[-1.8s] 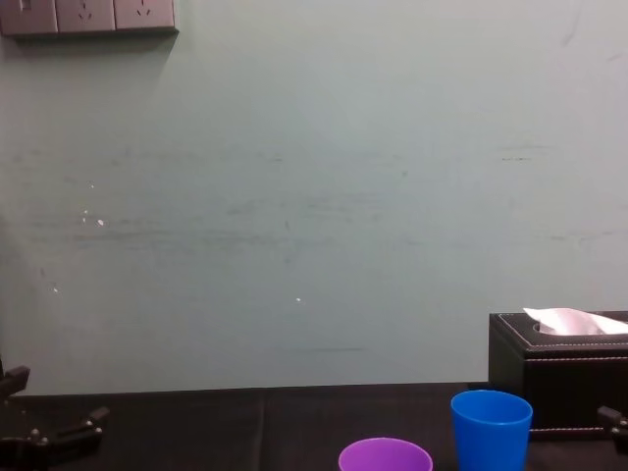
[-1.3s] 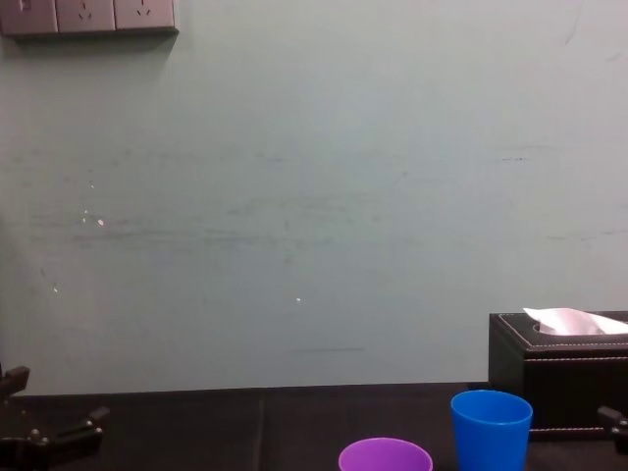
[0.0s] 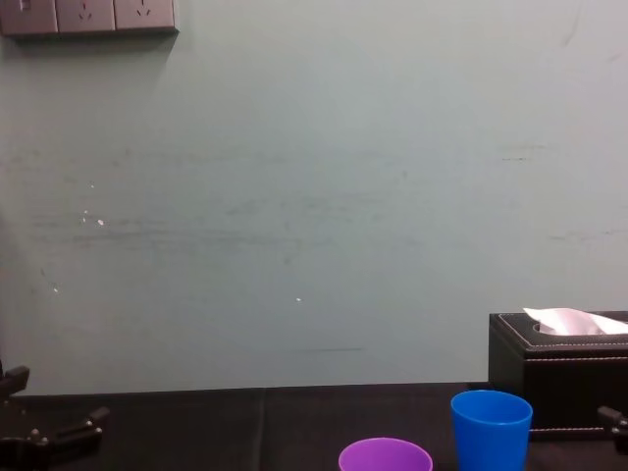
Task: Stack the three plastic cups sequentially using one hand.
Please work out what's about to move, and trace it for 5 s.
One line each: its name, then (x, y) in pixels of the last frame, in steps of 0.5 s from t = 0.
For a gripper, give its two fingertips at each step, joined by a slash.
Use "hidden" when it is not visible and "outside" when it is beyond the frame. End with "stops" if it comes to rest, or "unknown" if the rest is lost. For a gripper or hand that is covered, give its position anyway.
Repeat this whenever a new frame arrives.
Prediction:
right gripper: (603, 415)/(626, 375) (616, 390)/(626, 353) outside outside outside outside outside outside outside outside outside

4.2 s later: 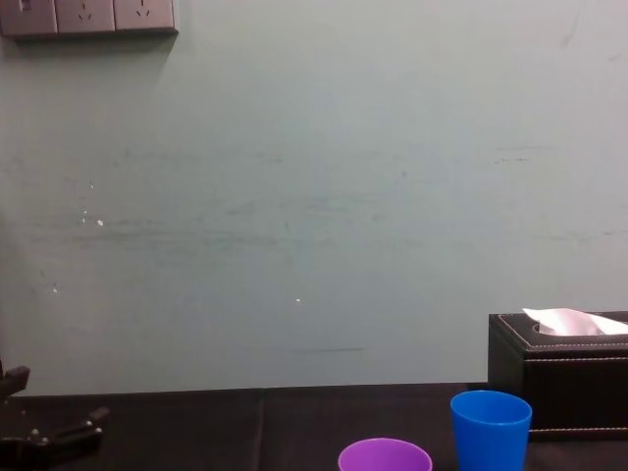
yellow-green plastic cup: hidden hidden hidden hidden hidden hidden (543, 336) (519, 332) (509, 343) (499, 349) (497, 358)
right gripper: outside outside outside outside outside outside (509, 321)/(554, 290) (486, 318)/(530, 288) (476, 331)/(519, 300) (467, 338)/(509, 307) (466, 345)/(508, 315)

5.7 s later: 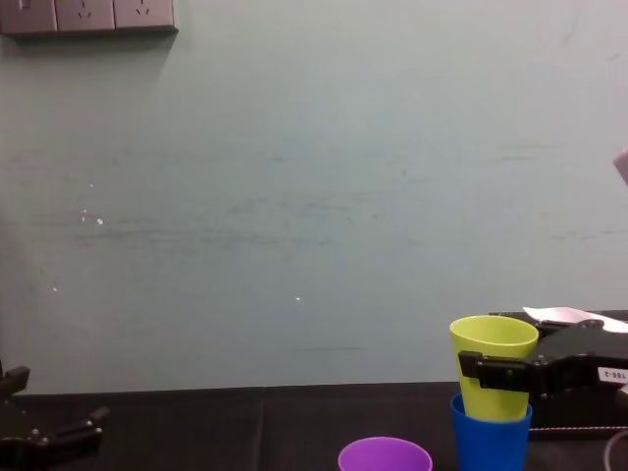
yellow-green plastic cup: (495, 375) (493, 415) (492, 434) stops
right gripper: (462, 363)/(505, 332) (459, 365)/(512, 331) (461, 364)/(517, 328) (474, 369)/(528, 329) (484, 433)/(531, 390) (466, 469)/(509, 449) (441, 469)/(485, 469) (415, 469)/(459, 469) (391, 469)/(436, 469) (367, 469)/(412, 469) (358, 469)/(402, 469)

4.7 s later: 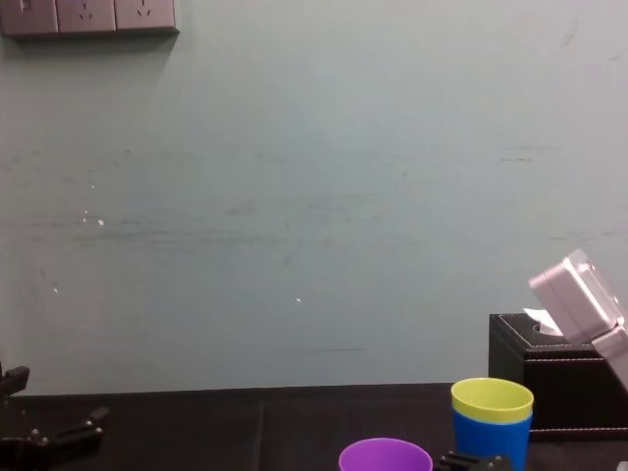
purple plastic cup: (386, 469) (384, 469) (383, 469) (393, 462) (427, 411) (468, 347) (487, 327) (495, 328) (498, 335) (498, 345) (497, 358)
right gripper: (357, 469)/(402, 469) (359, 469)/(401, 469) (361, 469)/(401, 469) (374, 469)/(412, 442) (407, 414)/(446, 378) (448, 343)/(485, 314) (467, 321)/(503, 296) (474, 322)/(509, 298) (477, 328)/(512, 305) (477, 339)/(512, 315) (476, 353)/(511, 329)

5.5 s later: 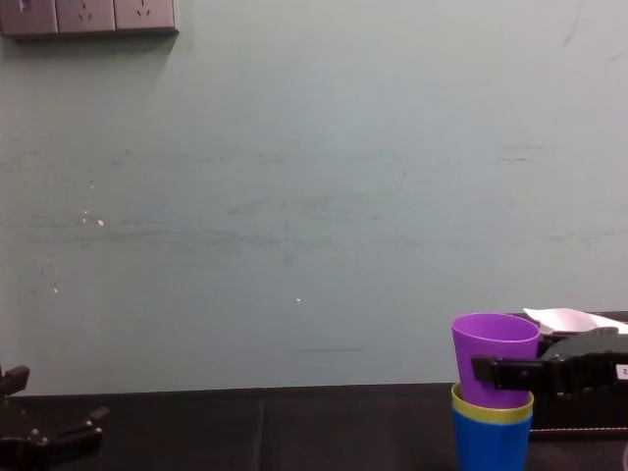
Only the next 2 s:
purple plastic cup: (496, 371) (493, 408) (492, 421) stops
right gripper: (475, 368)/(509, 342) (471, 369)/(521, 343) (470, 369)/(525, 342) (516, 364)/(573, 336) (553, 360)/(612, 332)

